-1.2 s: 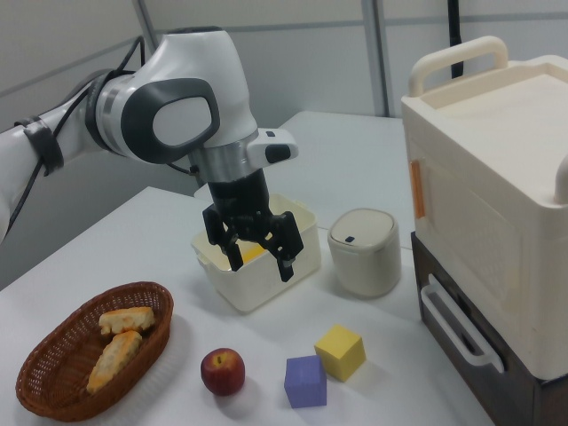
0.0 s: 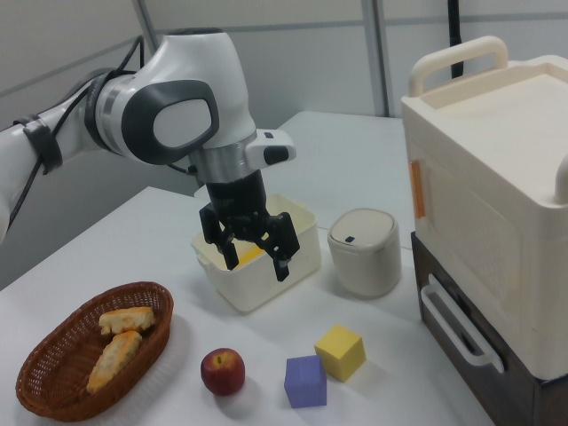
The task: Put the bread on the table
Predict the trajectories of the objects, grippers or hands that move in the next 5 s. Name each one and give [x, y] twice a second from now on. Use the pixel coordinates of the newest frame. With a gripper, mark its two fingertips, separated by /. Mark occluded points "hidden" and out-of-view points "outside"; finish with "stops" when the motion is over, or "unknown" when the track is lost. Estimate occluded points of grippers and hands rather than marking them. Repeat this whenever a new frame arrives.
short ridged bread piece: [127, 320] [127, 320] [127, 320] [127, 320] [127, 320] [127, 320] [127, 320] [124, 319] [122, 318] [142, 306] [165, 303]
gripper: [283, 277]/[237, 268] [273, 284]/[228, 275] [246, 282]/[202, 274] [196, 282]/[160, 273] [158, 286]/[132, 270] [143, 294]/[126, 275] [138, 315]/[124, 300] [133, 321]/[125, 312] [127, 310]/[126, 309] [125, 283]/[125, 282] [183, 288]/[182, 287]

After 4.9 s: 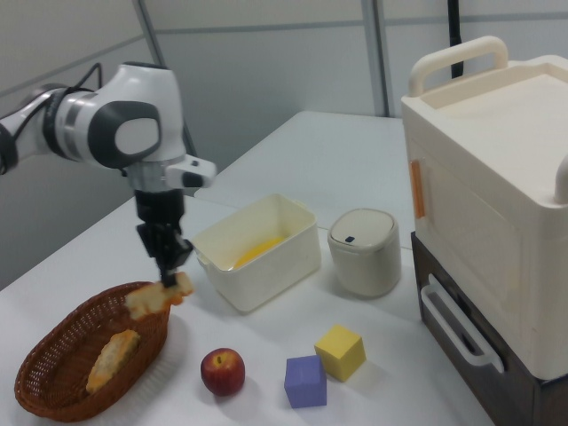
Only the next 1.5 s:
short ridged bread piece: [159, 296] [199, 340] [239, 383] [279, 424]
gripper: [174, 286]/[173, 285] [223, 308]/[216, 304] [256, 309]/[219, 292] [275, 285]/[235, 270]

